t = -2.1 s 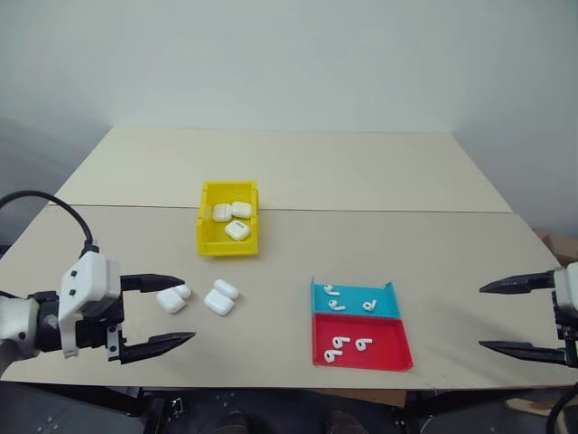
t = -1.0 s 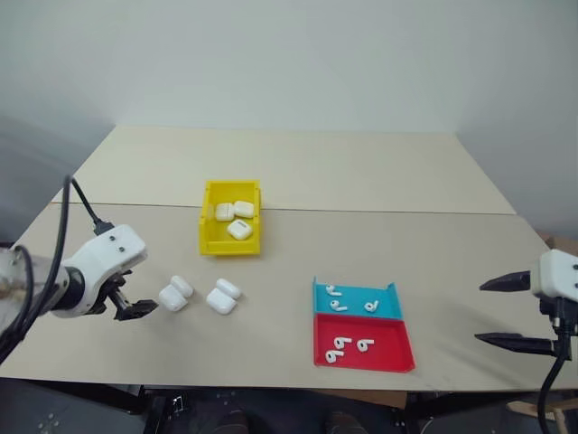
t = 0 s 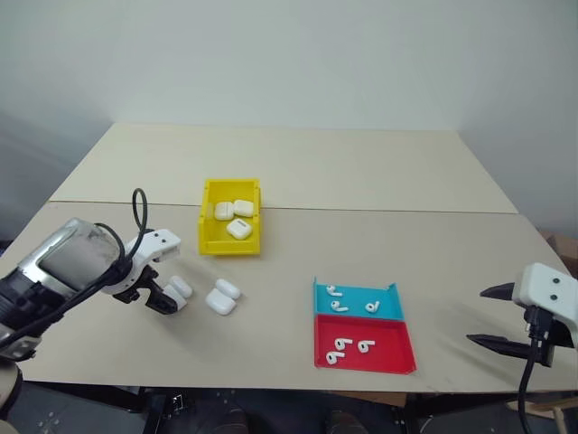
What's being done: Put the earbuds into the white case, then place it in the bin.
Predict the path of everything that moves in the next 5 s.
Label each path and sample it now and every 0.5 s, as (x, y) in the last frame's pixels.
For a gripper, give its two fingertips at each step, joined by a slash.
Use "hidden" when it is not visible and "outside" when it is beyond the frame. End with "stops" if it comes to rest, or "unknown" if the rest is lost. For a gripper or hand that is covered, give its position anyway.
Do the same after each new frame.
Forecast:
white earbud charging case: (175, 294) (175, 294) (200, 276) (230, 253) (252, 255) (258, 295) (259, 295) (259, 293) stops
left gripper: (158, 283)/(177, 309) (166, 288)/(186, 315) (193, 269)/(213, 297) (225, 246)/(246, 275) (249, 247)/(270, 279) (256, 281)/(273, 319) (257, 282)/(274, 318) (257, 280)/(275, 316) stops
right gripper: (480, 295)/(466, 336) (478, 295)/(464, 335) (461, 297)/(455, 344) (440, 299)/(443, 351) (409, 315)/(421, 369) (380, 329)/(391, 369) (365, 331)/(375, 361) (361, 333)/(370, 358) (359, 335)/(368, 356) (360, 338)/(366, 354) (360, 340)/(365, 351)

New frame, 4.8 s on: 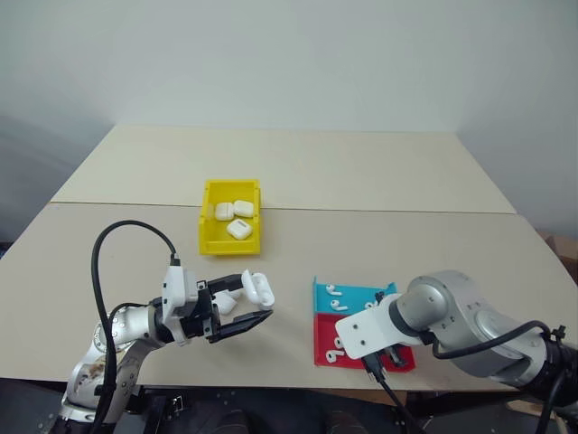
white earbud charging case: (258, 289) (259, 289) (280, 281) (307, 269) (312, 266) (312, 266) (312, 268) (271, 305) (262, 311) stops
white earbud: hidden hidden (377, 259) (374, 193) (323, 231) (320, 243) (317, 254) (276, 293) (266, 300) stops
left gripper: (256, 278)/(273, 311) (256, 278)/(274, 312) (278, 269)/(295, 307) (304, 256)/(321, 303) (309, 247)/(328, 300) (309, 247)/(328, 300) (308, 249)/(327, 301) (271, 287)/(282, 333) (262, 295)/(273, 338) stops
right gripper: (360, 340)/(365, 352) (360, 340)/(365, 351) (372, 265)/(371, 280) (365, 185)/(365, 204) (315, 221)/(315, 242) (313, 233)/(312, 253) (315, 229)/(316, 267) (366, 245)/(369, 275) (368, 268)/(381, 288) (363, 288)/(382, 303) (361, 298)/(380, 313)

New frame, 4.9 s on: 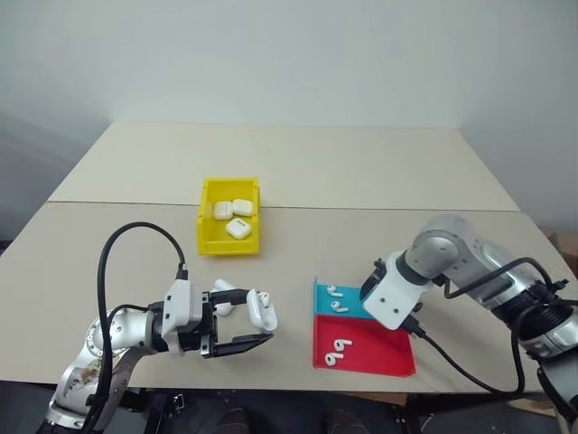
white earbud charging case: (262, 310) (261, 309) (262, 309) (262, 308) (273, 289) (290, 271) (306, 262) (318, 254) (319, 257) (328, 257) (338, 256)
white earbud: (265, 298) (264, 297) (264, 297) (265, 296) (275, 277) (292, 259) (309, 249) (322, 241) (324, 244) (333, 245) (344, 245)
white earbud: hidden hidden hidden hidden (360, 253) (354, 251) (344, 247) (333, 250) (331, 261) (338, 263) (348, 263)
left gripper: (261, 295)/(274, 335) (261, 295)/(274, 334) (261, 293)/(274, 333) (262, 292)/(274, 332) (271, 275)/(287, 314) (287, 257)/(306, 298) (302, 247)/(322, 291) (315, 240)/(336, 285) (317, 243)/(337, 286) (325, 241)/(344, 285) (334, 239)/(353, 282)
right gripper: (361, 297)/(380, 313) (360, 299)/(378, 315) (364, 302)/(375, 312) (365, 303)/(373, 311) (361, 269)/(365, 281) (353, 244)/(353, 258) (344, 238)/(343, 253) (335, 241)/(330, 256) (331, 250)/(326, 269) (324, 245)/(321, 261) (317, 235)/(315, 246)

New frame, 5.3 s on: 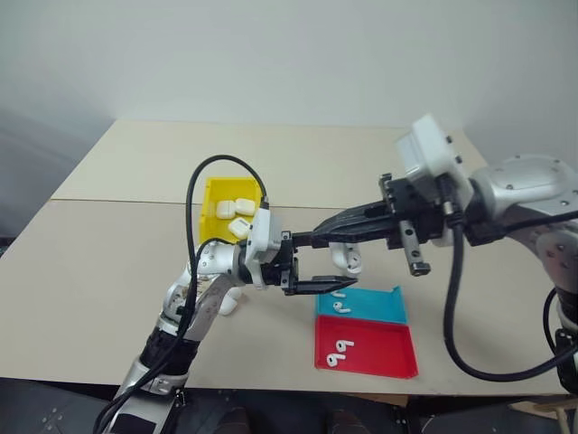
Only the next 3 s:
white earbud charging case: (345, 255) (347, 259) (302, 217) (244, 169) (243, 210) (243, 222) (243, 222)
left gripper: (340, 238)/(358, 280) (339, 242)/(355, 284) (291, 207)/(314, 235) (229, 169)/(261, 177) (226, 199)/(257, 205) (224, 205)/(250, 224) (194, 257)/(208, 292)
right gripper: (313, 230)/(312, 238) (319, 238)/(318, 243) (349, 221)/(351, 227) (380, 203)/(384, 210) (379, 227)/(381, 232) (408, 283)/(410, 287) (457, 302)/(457, 306)

